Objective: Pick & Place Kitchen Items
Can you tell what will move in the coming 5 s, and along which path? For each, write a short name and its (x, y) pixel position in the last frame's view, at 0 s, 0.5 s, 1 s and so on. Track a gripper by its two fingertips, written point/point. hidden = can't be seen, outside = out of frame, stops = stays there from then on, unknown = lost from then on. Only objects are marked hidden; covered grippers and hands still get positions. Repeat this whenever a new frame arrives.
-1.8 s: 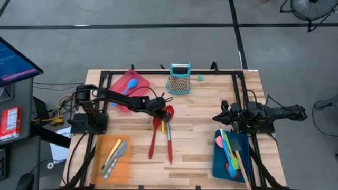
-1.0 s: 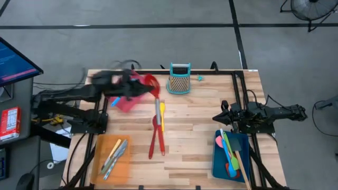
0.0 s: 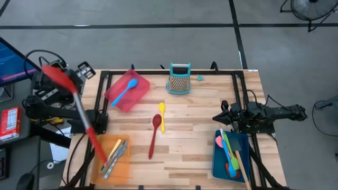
red slotted spoon with steel shaft: (77, 106) (98, 45) (54, 90) (97, 95) (128, 87) (140, 60) (148, 46) (145, 40) (132, 44) (124, 57) (151, 85)
robot's left gripper: (71, 78)/(71, 78) (83, 37)/(83, 37) (57, 49)/(57, 49) (75, 78)/(75, 78) (136, 70)/(136, 70) (145, 56)/(145, 56) (155, 51)/(155, 51) (148, 61)/(149, 61) (126, 34)/(126, 34) (112, 40)/(112, 40) (144, 70)/(144, 71)

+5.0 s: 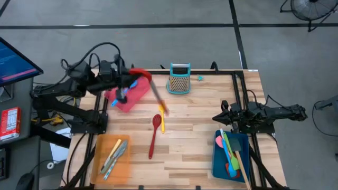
red slotted spoon with steel shaft: (151, 85) (140, 88) (130, 91) (123, 94) (121, 95) (124, 93) (124, 93) (126, 94) (129, 96) stops
robot's left gripper: (144, 70)/(144, 71) (140, 76)/(140, 76) (125, 76)/(125, 76) (122, 78)/(122, 78) (123, 78)/(123, 78) (125, 76)/(125, 76) (126, 76)/(126, 76) (126, 78)/(126, 78) (126, 76)/(128, 77) (134, 78)/(136, 79) (139, 101)/(142, 102)

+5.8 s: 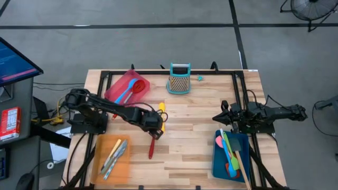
dark red slotted spoon: (154, 134) (154, 134) (154, 134) (154, 134) (153, 128) (145, 119) (130, 109) (116, 99) (127, 90) (137, 80) (147, 70)
robot's left gripper: (152, 128)/(155, 130) (154, 131)/(157, 133) (154, 132)/(158, 134) (152, 135)/(154, 136) (151, 128)/(152, 129) (159, 117)/(159, 117) (140, 100)/(139, 100) (117, 104)/(116, 105) (126, 110)/(126, 110) (142, 94)/(142, 94) (147, 71)/(148, 72)

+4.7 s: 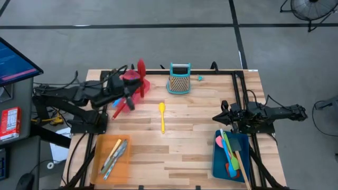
dark red slotted spoon: (142, 77) (151, 65) (144, 60) (142, 62) (139, 64) (137, 66) (132, 78) (127, 90) (126, 95) stops
robot's left gripper: (143, 80)/(143, 81) (151, 67)/(152, 67) (144, 59)/(144, 59) (136, 55)/(137, 56) (142, 58)/(143, 59) (139, 68)/(139, 68) (129, 85)/(129, 85) (128, 89)/(128, 89) (128, 93)/(128, 93) (127, 91)/(127, 91) (130, 93)/(130, 93)

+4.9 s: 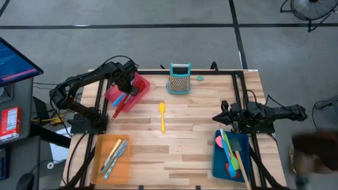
robot's left gripper: (130, 92)/(130, 93) (129, 92)/(130, 92) (128, 95)/(128, 95) (128, 92)/(131, 93) (137, 87)/(141, 88) (157, 104)/(160, 105) (161, 116)/(164, 117) (161, 116)/(165, 117) (162, 115)/(166, 116) (160, 114)/(164, 114) (160, 113)/(164, 114)

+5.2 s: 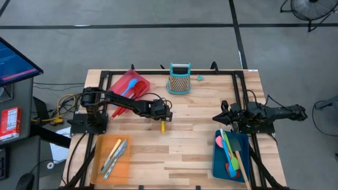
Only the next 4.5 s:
small yellow spoon: (162, 117) (162, 117) (157, 118) (154, 119) (153, 118) (153, 118) (153, 118) (154, 115) (156, 107) (158, 100)
robot's left gripper: (161, 115)/(165, 116) (160, 116)/(164, 117) (160, 118)/(160, 118) (155, 116)/(155, 116) (154, 113)/(156, 114) (151, 119)/(156, 122) (148, 124)/(152, 125) (150, 124)/(151, 124) (156, 117)/(156, 117) (154, 104)/(154, 104)

